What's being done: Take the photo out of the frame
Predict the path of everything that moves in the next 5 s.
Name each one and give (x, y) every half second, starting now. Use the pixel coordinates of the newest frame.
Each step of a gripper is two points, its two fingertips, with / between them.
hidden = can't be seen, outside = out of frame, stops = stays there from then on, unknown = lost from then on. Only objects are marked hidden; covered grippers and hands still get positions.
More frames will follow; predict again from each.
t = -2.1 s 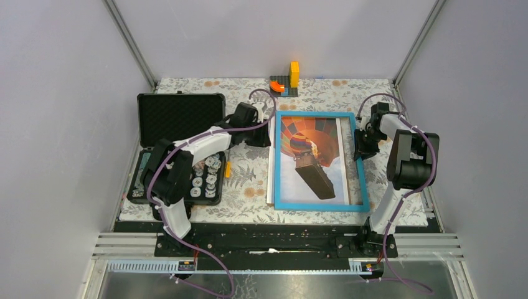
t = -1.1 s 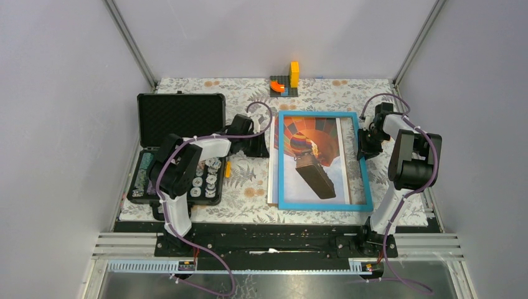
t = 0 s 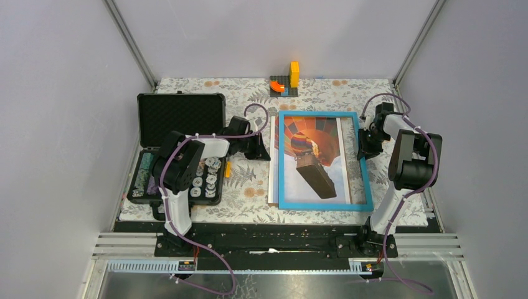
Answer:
robot's left gripper: (270, 159)/(270, 159) (270, 156)/(270, 156) (261, 153)/(263, 153) (256, 157)/(266, 160) (256, 179)/(264, 180) (259, 181)/(266, 181) (265, 188)/(271, 188) (270, 189)/(274, 188) (271, 189)/(274, 189) (276, 189)/(277, 188) (267, 189)/(270, 189)
robot's right gripper: (359, 159)/(364, 159) (360, 159)/(365, 159) (364, 159)/(369, 159) (358, 149)/(379, 150) (343, 139)/(361, 138) (302, 178)/(312, 173) (291, 184)/(300, 179) (287, 185)/(297, 181) stops

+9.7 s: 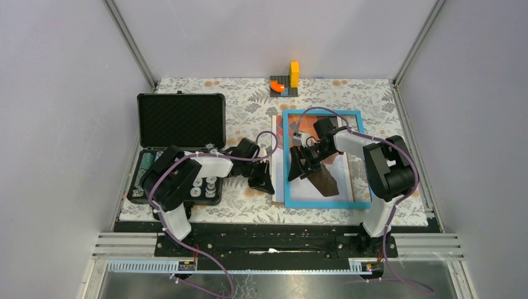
hot-air balloon photo: (311, 158) (309, 157) (304, 157) (302, 158) (302, 158) (302, 158) (300, 158) (291, 157) (275, 155) (242, 105) (250, 91)
robot's left gripper: (274, 193)/(274, 193) (275, 188)/(275, 188) (272, 181)/(272, 181) (256, 190)/(263, 190) (263, 188)/(271, 186) (266, 188)/(271, 186) (268, 186)/(268, 186) (265, 178)/(265, 178) (260, 162)/(260, 162) (251, 128)/(251, 128) (264, 89)/(264, 89)
robot's right gripper: (289, 180)/(300, 178) (291, 177)/(304, 174) (298, 172)/(312, 169) (298, 172)/(312, 169) (297, 174)/(311, 171) (297, 174)/(311, 171) (297, 173)/(310, 171) (299, 165)/(314, 162) (302, 158)/(316, 155) (303, 151)/(317, 146) (317, 137)/(331, 135)

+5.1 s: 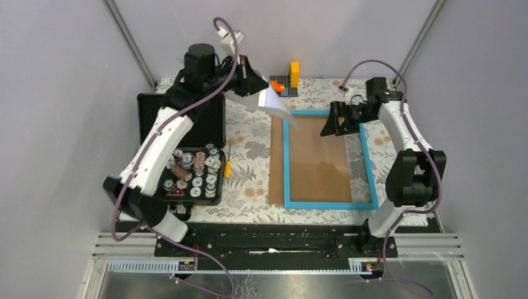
hot-air balloon photo: (252, 90) (306, 73) (320, 128) (326, 151) (327, 153) (327, 153) (327, 153) (315, 153) (310, 153) stops
blue picture frame: (327, 159) (327, 159) (327, 159) (327, 159) (327, 159) (327, 159) (327, 159) (315, 157) (310, 157) stops
robot's left gripper: (268, 83)/(268, 83) (315, 63)/(315, 63) (315, 135)/(315, 135) (301, 162)/(301, 162) (296, 173)/(303, 171) (265, 152)/(282, 153) (258, 157)/(275, 157) (268, 153)/(283, 152) (267, 153)/(282, 152) (246, 114)/(264, 117) (216, 120)/(236, 125)
robot's right gripper: (321, 135)/(335, 134) (353, 126)/(366, 130) (378, 130)/(391, 138) (374, 138)/(387, 146) (372, 146)/(385, 154) (362, 155)/(378, 161) (353, 159)/(369, 162) (340, 157)/(355, 160) (337, 157)/(352, 160) (358, 123)/(375, 125) (353, 134)/(368, 136)

